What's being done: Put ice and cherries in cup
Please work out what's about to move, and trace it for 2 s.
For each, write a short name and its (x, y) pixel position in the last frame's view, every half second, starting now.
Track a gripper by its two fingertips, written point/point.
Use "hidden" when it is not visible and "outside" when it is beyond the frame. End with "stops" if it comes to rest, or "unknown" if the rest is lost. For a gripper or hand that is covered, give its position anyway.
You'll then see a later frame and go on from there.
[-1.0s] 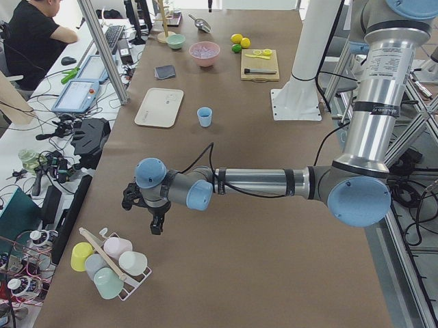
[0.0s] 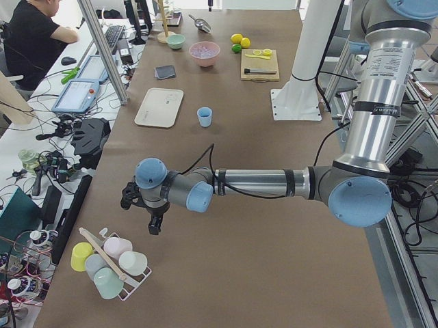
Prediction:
robot's left gripper: (158, 231)/(164, 208) (161, 237)/(166, 214) (160, 240)/(165, 217) (161, 239)/(165, 216) (167, 237)/(169, 214)

